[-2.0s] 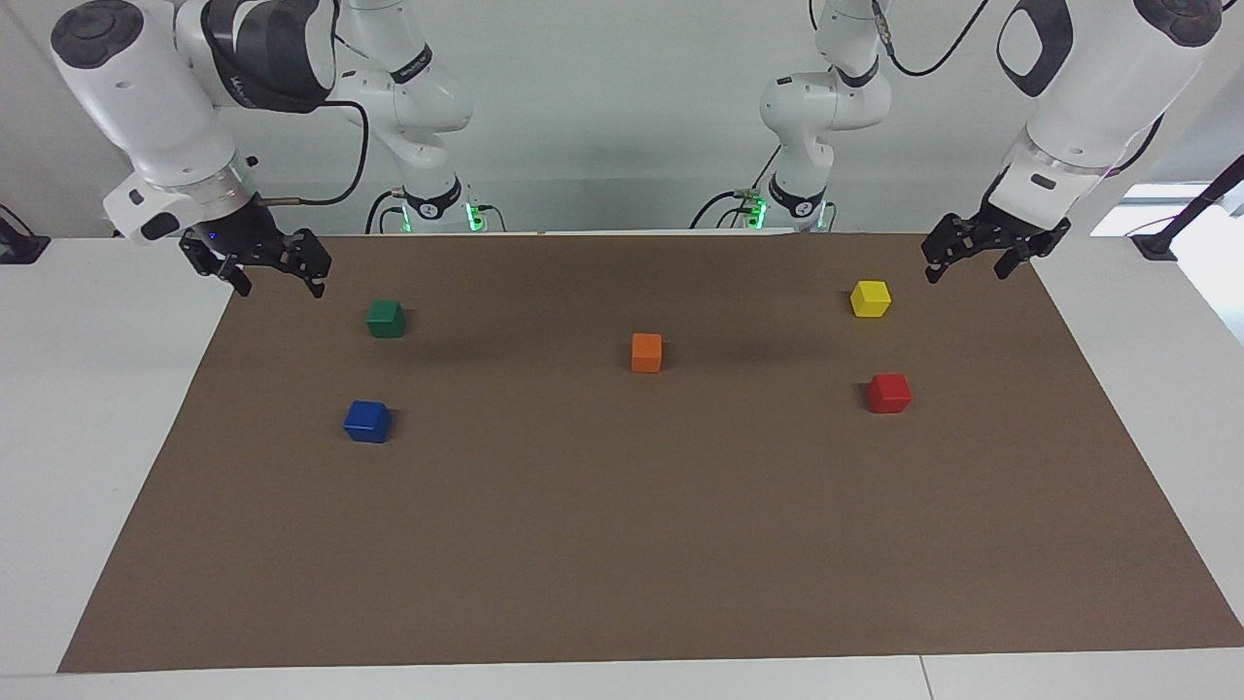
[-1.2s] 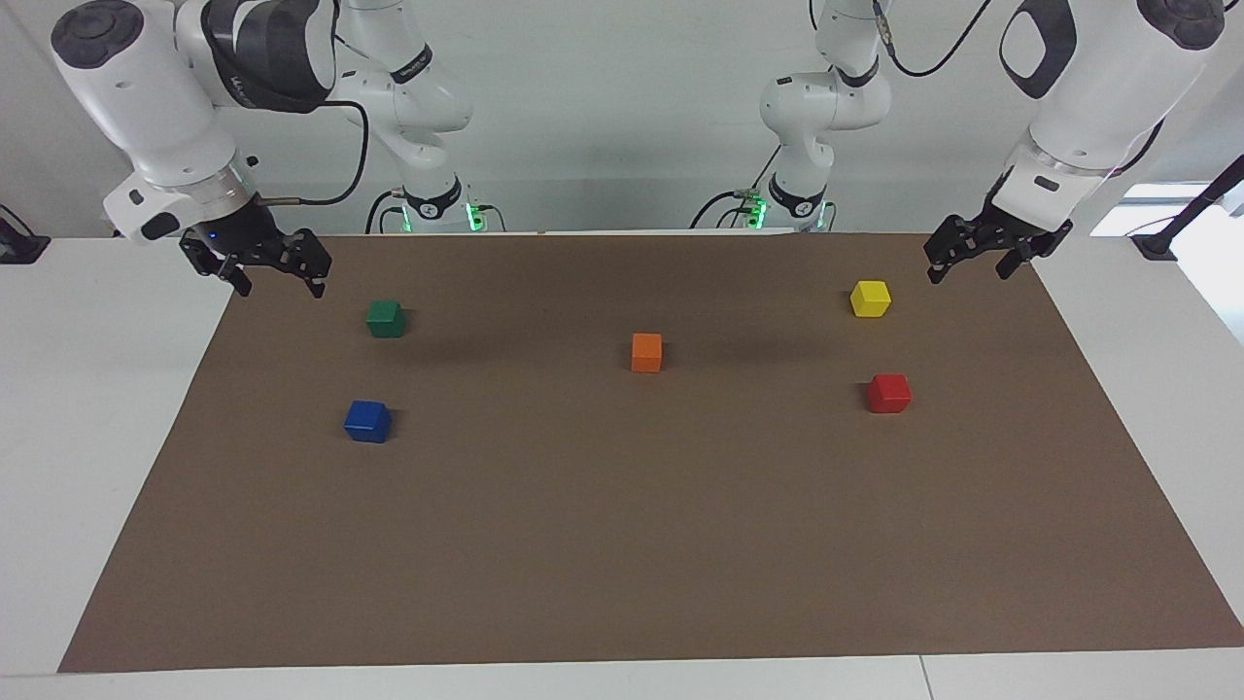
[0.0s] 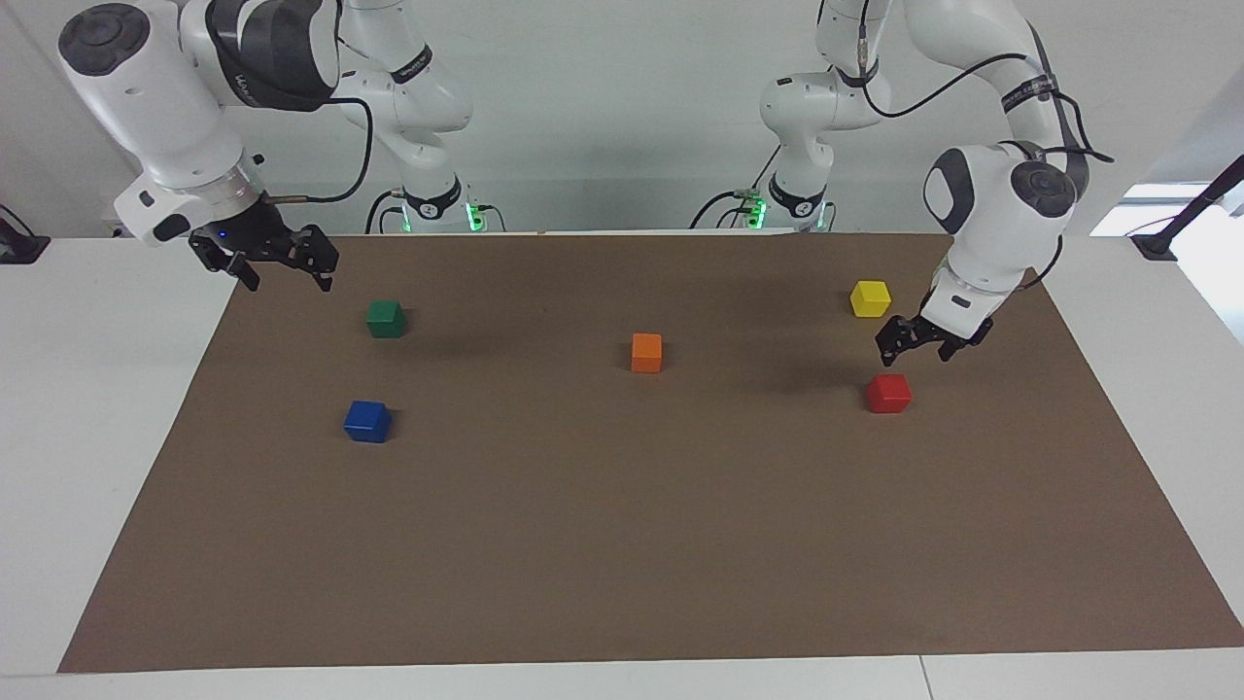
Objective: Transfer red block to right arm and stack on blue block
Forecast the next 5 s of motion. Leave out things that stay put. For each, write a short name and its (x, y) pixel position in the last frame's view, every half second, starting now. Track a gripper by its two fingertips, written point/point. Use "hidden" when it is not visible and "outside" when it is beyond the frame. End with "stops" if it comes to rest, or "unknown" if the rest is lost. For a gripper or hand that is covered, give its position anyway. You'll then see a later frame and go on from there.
red block: (888, 393) (888, 393) (888, 393) (888, 393) (886, 386) (828, 323) (746, 259) (670, 251) (596, 234) (574, 230) (591, 241)
robot's left gripper: (889, 362)/(943, 357) (871, 379)/(922, 374) (865, 391)/(914, 386) (860, 402)/(903, 398) (865, 393)/(892, 389) (818, 340)/(829, 321) (742, 281)/(741, 253) (666, 278)/(657, 247) (592, 258)/(583, 228) (572, 254)/(563, 227) (589, 267)/(580, 240)
robot's right gripper: (257, 284)/(324, 285) (333, 287)/(380, 263) (408, 297)/(416, 262) (463, 282)/(437, 246) (503, 291)/(463, 255) (551, 281)/(508, 243) (566, 276)/(523, 241) (590, 273)/(549, 240) (603, 274)/(563, 241) (615, 277)/(577, 243) (615, 280)/(578, 246)

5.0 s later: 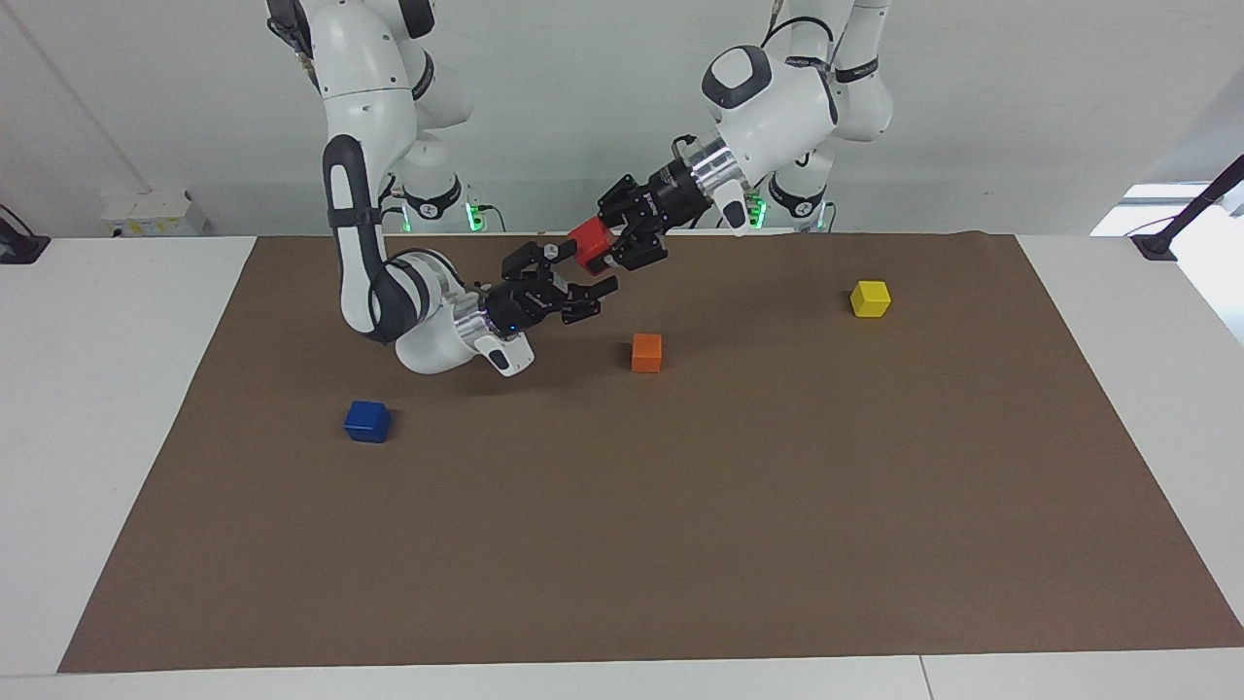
red block: (591, 241) (598, 249) (594, 255) (593, 257) (588, 262) (579, 271) (510, 266) (375, 246) (287, 249) (278, 291) (302, 357)
robot's left gripper: (589, 267)/(580, 240) (598, 275)/(588, 249) (593, 281)/(584, 255) (593, 282)/(583, 256) (597, 285)/(585, 250) (633, 293)/(620, 246) (734, 309)/(721, 263) (786, 310)/(792, 275) (840, 305)/(881, 296) (893, 301)/(952, 301) (912, 291)/(975, 291)
robot's right gripper: (615, 280)/(578, 246) (615, 281)/(578, 247) (613, 280)/(591, 258) (613, 281)/(591, 259) (615, 290)/(595, 266) (601, 299)/(588, 273) (529, 292)/(532, 262) (357, 264)/(385, 245) (240, 241)/(281, 239) (255, 296)/(296, 298) (281, 371)/(321, 372)

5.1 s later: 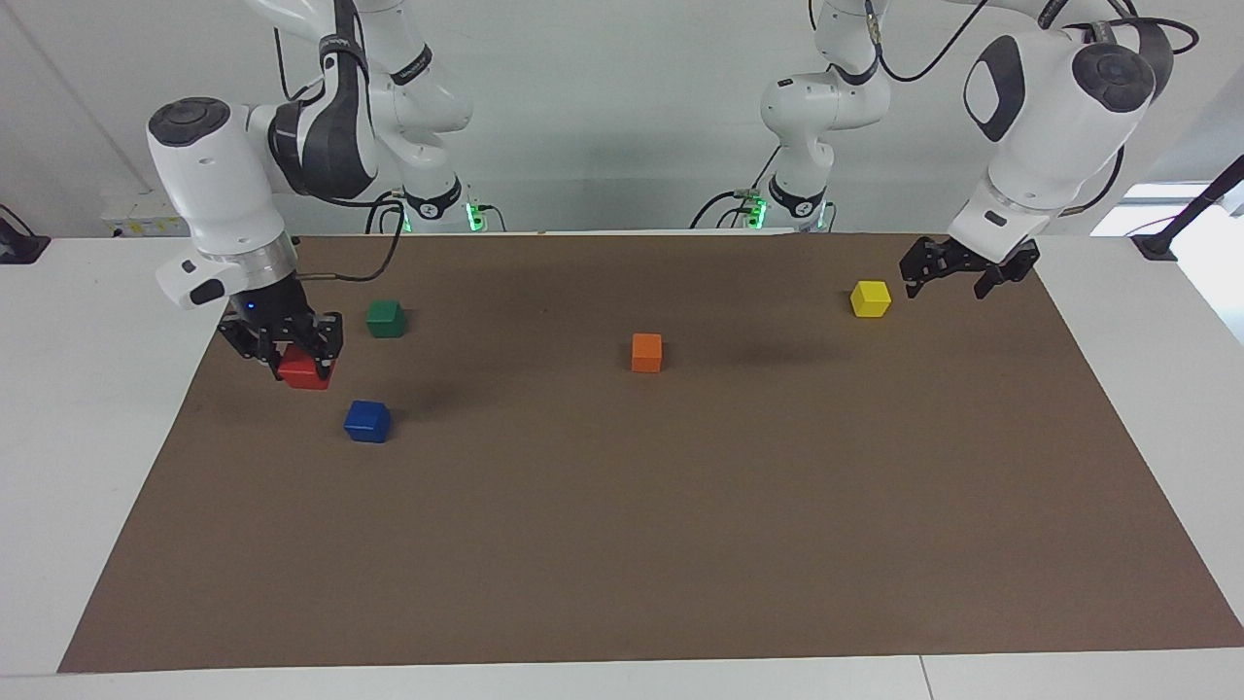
red block: (305, 366) (330, 382) (339, 400) (346, 407) (352, 408) stops
robot's right gripper: (284, 376)/(324, 376) (311, 390)/(347, 391) (320, 411)/(354, 414) (327, 414)/(360, 418) (336, 415)/(369, 418) (340, 415)/(373, 419) (339, 415)/(371, 419) (338, 415)/(371, 419) (326, 412)/(378, 416) (324, 407)/(379, 412) (296, 349)/(357, 356)

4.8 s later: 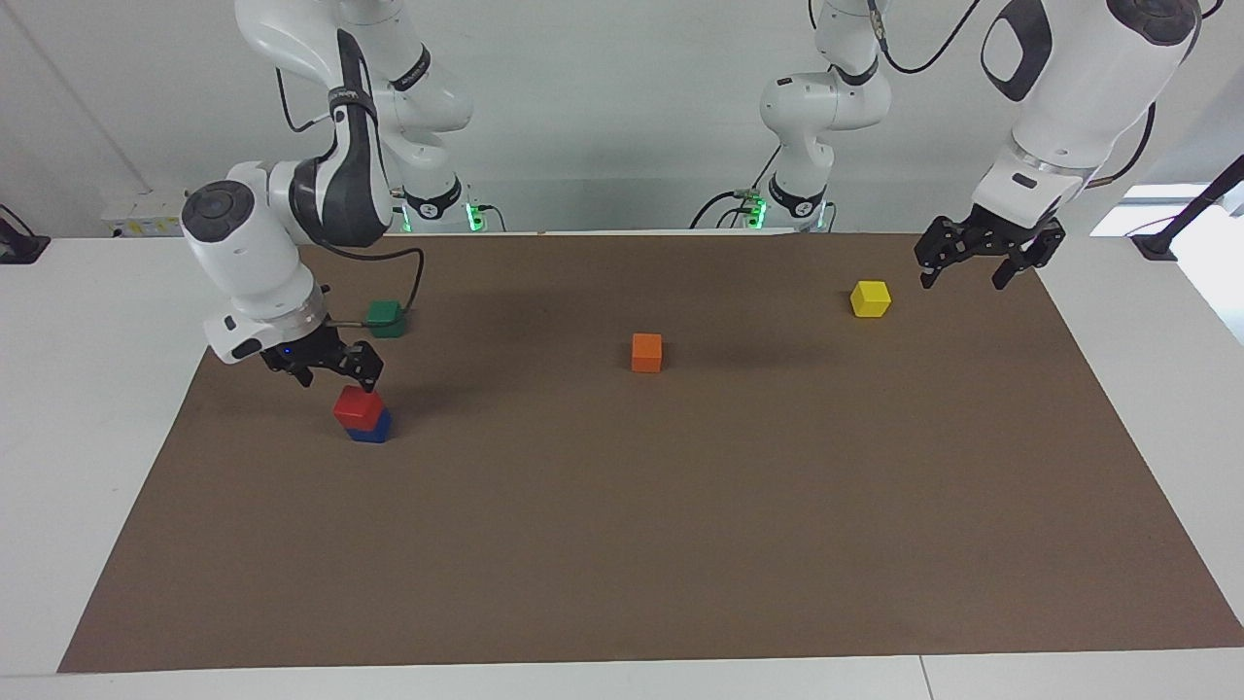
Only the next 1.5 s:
robot's right gripper: (309, 379)/(367, 385) (280, 296)/(345, 302) (261, 269)/(329, 273) (255, 277)/(323, 282)

